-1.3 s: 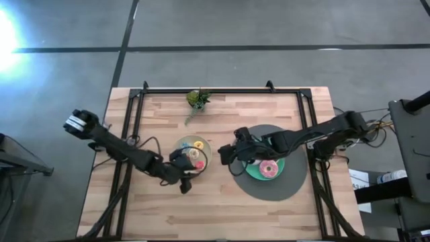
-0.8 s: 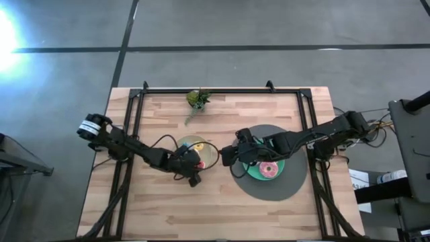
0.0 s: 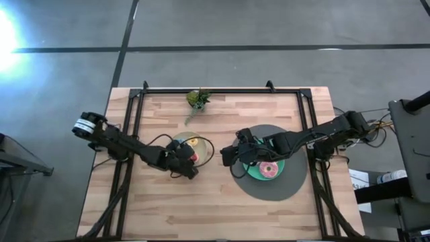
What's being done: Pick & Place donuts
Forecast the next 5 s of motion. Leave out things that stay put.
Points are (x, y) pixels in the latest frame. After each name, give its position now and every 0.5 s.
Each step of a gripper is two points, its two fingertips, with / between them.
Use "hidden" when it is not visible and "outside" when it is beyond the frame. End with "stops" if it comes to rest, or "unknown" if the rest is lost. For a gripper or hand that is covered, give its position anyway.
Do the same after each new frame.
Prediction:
robot's left gripper: (193, 155)/(196, 159) (196, 170)/(196, 174) (199, 157)/(200, 159) (194, 155)/(192, 158) (183, 144)/(181, 147) (173, 151)/(170, 154) (173, 149)/(170, 152) (169, 148)/(167, 151) (159, 144)/(156, 148) (162, 146)/(159, 149) (162, 146)/(159, 150)
robot's right gripper: (221, 151)/(228, 149) (223, 155)/(228, 150) (237, 156)/(241, 151) (255, 148)/(256, 141) (268, 146)/(266, 139) (270, 149)/(267, 142) (267, 149)/(267, 142) (266, 153)/(267, 145) (270, 147)/(270, 140) (274, 143)/(273, 136) (274, 127)/(276, 121)

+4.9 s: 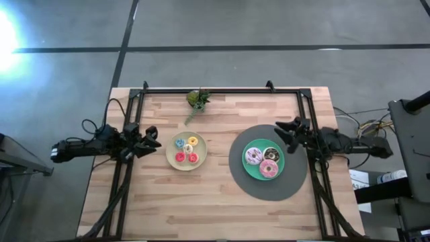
robot's left gripper: (162, 146)/(159, 150) (162, 146)/(159, 150) (162, 147)/(159, 151) (166, 157)/(164, 163) (170, 143)/(170, 148) stops
robot's right gripper: (273, 130)/(275, 125) (274, 125)/(276, 120) (273, 126)/(275, 121) (273, 126)/(275, 121) (273, 126)/(275, 121) (273, 126)/(275, 121) (273, 126)/(275, 121) (272, 147)/(272, 138) stops

